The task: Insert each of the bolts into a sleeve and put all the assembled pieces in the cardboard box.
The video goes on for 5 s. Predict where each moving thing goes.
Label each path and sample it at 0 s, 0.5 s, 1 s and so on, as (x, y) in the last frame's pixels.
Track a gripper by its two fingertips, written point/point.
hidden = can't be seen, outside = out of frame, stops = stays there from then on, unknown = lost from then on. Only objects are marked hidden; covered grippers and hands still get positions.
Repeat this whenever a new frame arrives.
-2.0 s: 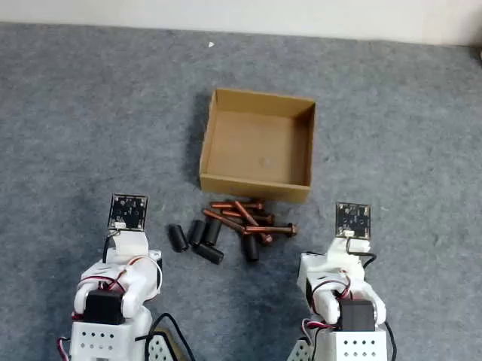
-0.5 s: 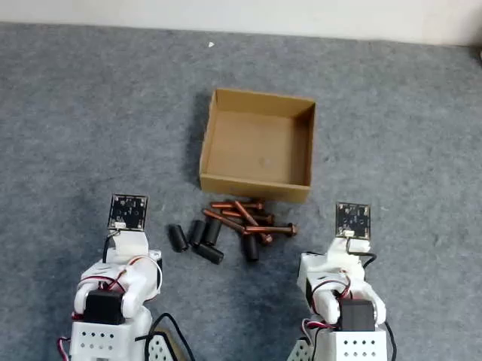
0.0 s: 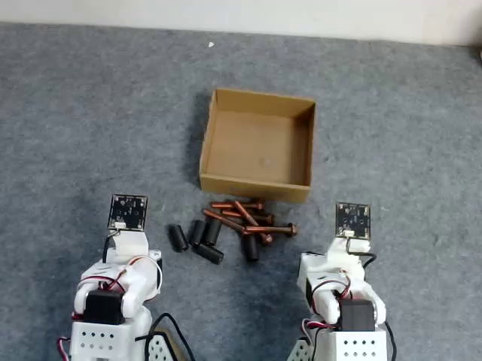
black sleeve: (251, 247) (251, 247) (251, 247) hidden hidden hidden hidden (297, 224) (348, 225) (373, 224) (380, 226)
left gripper: (134, 244)/(142, 245) (114, 237)/(123, 237) (114, 237)/(123, 237) (114, 237)/(123, 237) (114, 237)/(123, 237) (114, 237)/(123, 237) (115, 233)/(124, 234) (125, 222)/(138, 229) (167, 208)/(181, 226) (218, 206)/(225, 229) (246, 212)/(251, 233)
right gripper: (322, 254)/(330, 255) (313, 242)/(325, 242) (292, 233)/(311, 229) (251, 239)/(273, 230) (239, 246)/(260, 237) (241, 245)/(258, 239) (254, 234)/(269, 230) (289, 225)/(305, 224) (340, 223)/(356, 228) (366, 220)/(380, 229) (373, 221)/(387, 231)

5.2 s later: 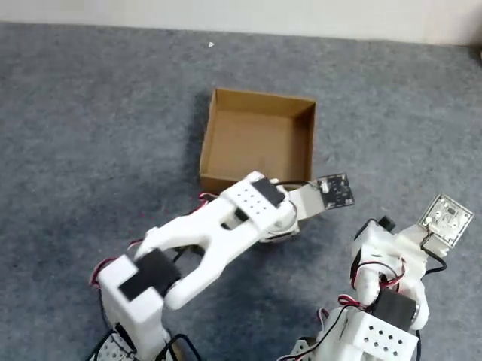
black sleeve: (383, 227) (383, 227) (382, 227) (327, 213) (270, 198) (227, 194) (211, 202) (208, 205) (206, 208) (207, 211) (209, 213)
copper bolt: hidden hidden hidden (198, 150) (180, 148) (171, 152) (184, 164) (194, 170) (194, 174) (196, 177) (197, 182)
left gripper: (257, 215)/(262, 235) (261, 220)/(262, 230) (248, 204)/(251, 211) (203, 151)/(212, 156) (168, 133)/(181, 132) (156, 135)/(170, 130) (171, 148)/(186, 143) (183, 155)/(197, 151) (184, 159)/(198, 156) (186, 161)/(200, 158) (187, 167)/(201, 163)
right gripper: (376, 222)/(389, 232) (376, 222)/(389, 232) (374, 221)/(388, 232) (319, 213)/(335, 216) (262, 200)/(279, 197) (219, 197)/(236, 189) (204, 206)/(219, 196) (201, 209)/(215, 199) (199, 213)/(213, 202) (200, 215)/(214, 205) (202, 218)/(216, 208)

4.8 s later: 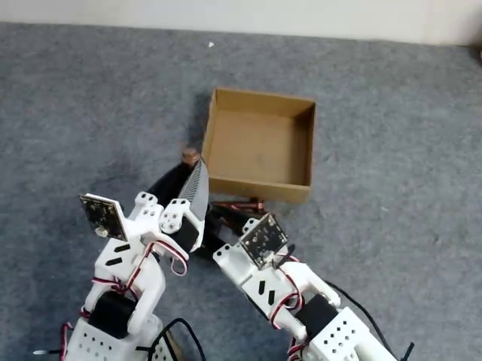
black sleeve: (208, 212) (210, 215) (210, 214) (210, 214) (212, 216) (212, 216) hidden hidden (253, 205) (268, 181) (274, 135)
copper bolt: (197, 179) (197, 187) (197, 186) (199, 184) (203, 187) (203, 188) (210, 208) (232, 208) (253, 205) (268, 181) (274, 137)
left gripper: (188, 163)/(201, 159) (187, 172)/(201, 168) (188, 171)/(202, 168) (190, 169)/(204, 165) (194, 172)/(208, 168) (194, 174)/(209, 169) (203, 199)/(218, 195) (182, 201)/(200, 201) (154, 204)/(175, 207) (103, 206)/(127, 208) (93, 205)/(117, 206)
right gripper: (201, 217)/(215, 207) (203, 220)/(218, 210) (203, 219)/(218, 209) (203, 219)/(218, 209) (206, 220)/(220, 211) (205, 220)/(219, 211) (207, 217)/(222, 207) (226, 213)/(242, 204) (245, 207)/(262, 200) (260, 184)/(276, 179) (265, 142)/(282, 137)

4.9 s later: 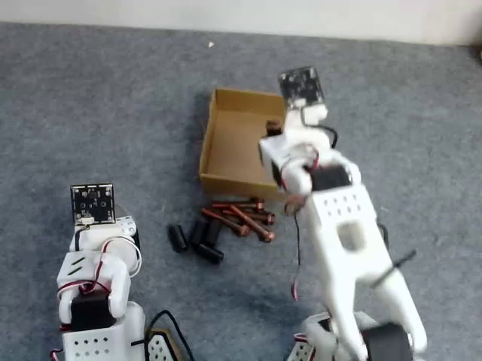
black sleeve: (274, 135) hidden hidden hidden hidden (300, 165) hidden hidden (300, 165) stops
copper bolt: (274, 137) hidden hidden hidden hidden (300, 170) hidden hidden (300, 170) stops
black sleeve: (209, 253) (209, 253) (209, 253) (209, 253) hidden hidden hidden hidden (310, 202) (351, 194) (369, 191)
left gripper: (94, 205)/(118, 205) (87, 207)/(111, 206) (81, 209)/(104, 207) (75, 211)/(98, 208) (74, 211)/(97, 209) (74, 211)/(96, 209) (75, 210)/(97, 209) (76, 209)/(98, 208) (96, 205)/(120, 205) (155, 197)/(176, 210) (196, 200)/(202, 223)
right gripper: (266, 140)/(282, 135) (261, 150)/(279, 144) (256, 159)/(275, 152) (248, 175)/(268, 166) (225, 215)/(242, 205) (202, 256)/(217, 244) (234, 238)/(249, 229) (266, 220)/(281, 214) (303, 205)/(319, 202) (343, 195)/(359, 197) (360, 191)/(376, 196)

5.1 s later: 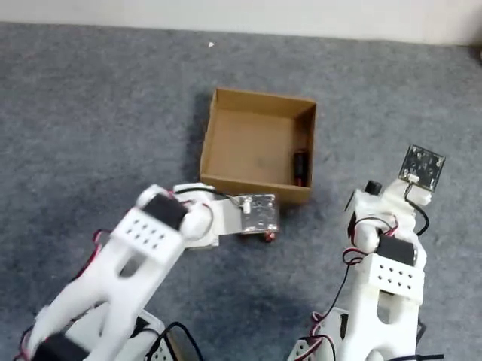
black sleeve: (371, 191) (371, 191) (372, 190) (373, 188) (374, 187) (340, 185) (307, 183) (268, 194) (253, 203) stops
copper bolt: hidden (227, 220) hidden hidden hidden hidden (212, 170) (216, 165) (232, 173) (240, 173) (242, 168)
copper bolt: (252, 223) (252, 223) (250, 225) (247, 228) (244, 230) (244, 230) (244, 230) (244, 230) hidden hidden hidden
left gripper: (203, 202)/(206, 226) (224, 209)/(223, 229) (226, 207)/(225, 223) (228, 204)/(227, 216) (230, 202)/(230, 209) (220, 182)/(226, 188) (210, 163)/(222, 167) (210, 151)/(225, 152) (226, 158)/(241, 160) (233, 169)/(249, 171) (236, 182)/(252, 184)
right gripper: (362, 191)/(379, 196) (362, 191)/(379, 196) (363, 190)/(379, 194) (363, 188)/(380, 193) (364, 187)/(380, 192) (331, 187)/(348, 189) (298, 187)/(316, 186) (259, 199)/(276, 195) (246, 207)/(262, 201) stops

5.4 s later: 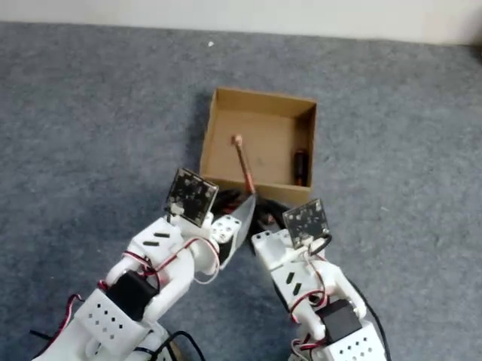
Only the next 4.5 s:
black sleeve: (255, 203) (255, 202) (260, 209) (295, 189) (339, 184) (367, 181) (368, 181) (367, 181) (366, 181) (315, 178)
copper bolt: (244, 165) (230, 181) (236, 205) (238, 214) hidden hidden hidden hidden (238, 213) (238, 213)
copper bolt: hidden hidden (242, 236) (242, 236) (242, 236) (242, 236) hidden hidden hidden (220, 171)
copper bolt: (248, 216) (248, 216) (246, 223) (246, 226) hidden hidden hidden hidden (247, 220) (247, 220)
black sleeve: hidden hidden (211, 238) (211, 238) hidden hidden hidden hidden (203, 258) (203, 258)
left gripper: (238, 193)/(255, 195) (234, 198)/(253, 205) (207, 187)/(228, 193) (196, 183)/(222, 191) (218, 203)/(228, 223) (236, 219)/(235, 244) (241, 227)/(239, 242) (238, 222)/(239, 230) (229, 204)/(233, 211) (219, 169)/(231, 174)
right gripper: (248, 208)/(263, 200) (248, 208)/(263, 200) (253, 215)/(269, 208) (287, 194)/(304, 189) (331, 186)/(348, 185) (358, 180)/(376, 183) (359, 180)/(377, 183) (358, 180)/(376, 183) (357, 180)/(375, 183) (306, 182)/(324, 180)

